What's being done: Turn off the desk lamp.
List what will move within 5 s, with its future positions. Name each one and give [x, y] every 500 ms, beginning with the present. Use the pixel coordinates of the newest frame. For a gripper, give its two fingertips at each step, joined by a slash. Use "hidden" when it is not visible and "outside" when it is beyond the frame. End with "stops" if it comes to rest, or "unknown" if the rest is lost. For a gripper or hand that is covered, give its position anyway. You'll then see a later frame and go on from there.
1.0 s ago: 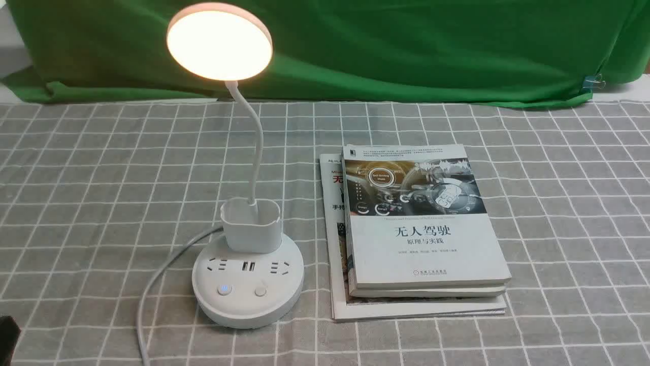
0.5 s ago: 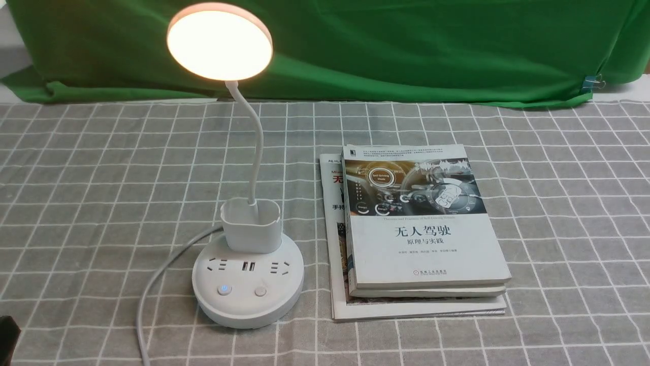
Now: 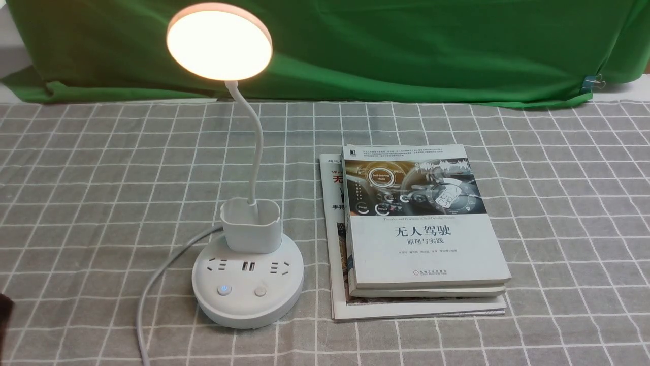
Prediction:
robot's left gripper: [3, 315]/[5, 315] outside [115, 286]/[116, 286] [252, 299]/[253, 299] [266, 288]/[268, 289] [264, 300]/[265, 300] [259, 285]/[261, 286] [265, 302]/[266, 302] [263, 281]/[264, 282] [262, 295]/[264, 296] [217, 290]/[219, 290]

